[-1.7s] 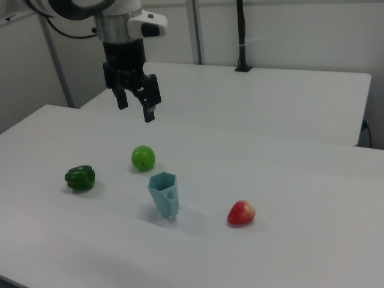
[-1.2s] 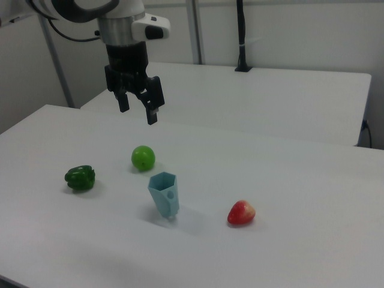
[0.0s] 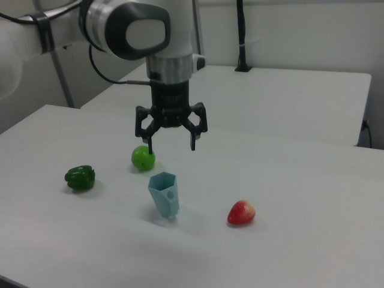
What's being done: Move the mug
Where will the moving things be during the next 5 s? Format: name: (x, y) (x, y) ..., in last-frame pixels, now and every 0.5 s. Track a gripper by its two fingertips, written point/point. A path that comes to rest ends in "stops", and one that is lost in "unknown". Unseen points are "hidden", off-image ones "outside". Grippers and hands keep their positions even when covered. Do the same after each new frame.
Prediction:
gripper: (192, 149)/(153, 152) (194, 161)/(160, 166) (190, 175)/(161, 180) (192, 188)/(163, 193) (188, 189)/(159, 195) (190, 192)/(163, 200) (183, 196)/(159, 203) (180, 199)/(159, 205) (181, 201)/(161, 207) (178, 204)/(165, 207) (176, 204)/(168, 206)

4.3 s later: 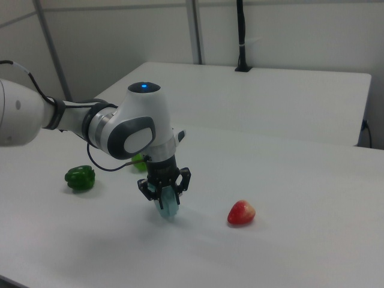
light blue hexagonal mug: (165, 194) (167, 190) (169, 186) (171, 182) (187, 168) (203, 153) stops
gripper: (179, 203)/(163, 208) (177, 204)/(167, 207) (176, 202)/(168, 204) (178, 193)/(170, 195) (180, 171)/(171, 171) (198, 167)/(191, 166) (198, 169)/(191, 167) (203, 168)/(189, 165) (197, 151)/(171, 141) (172, 133)/(143, 120) (169, 142)/(141, 129)

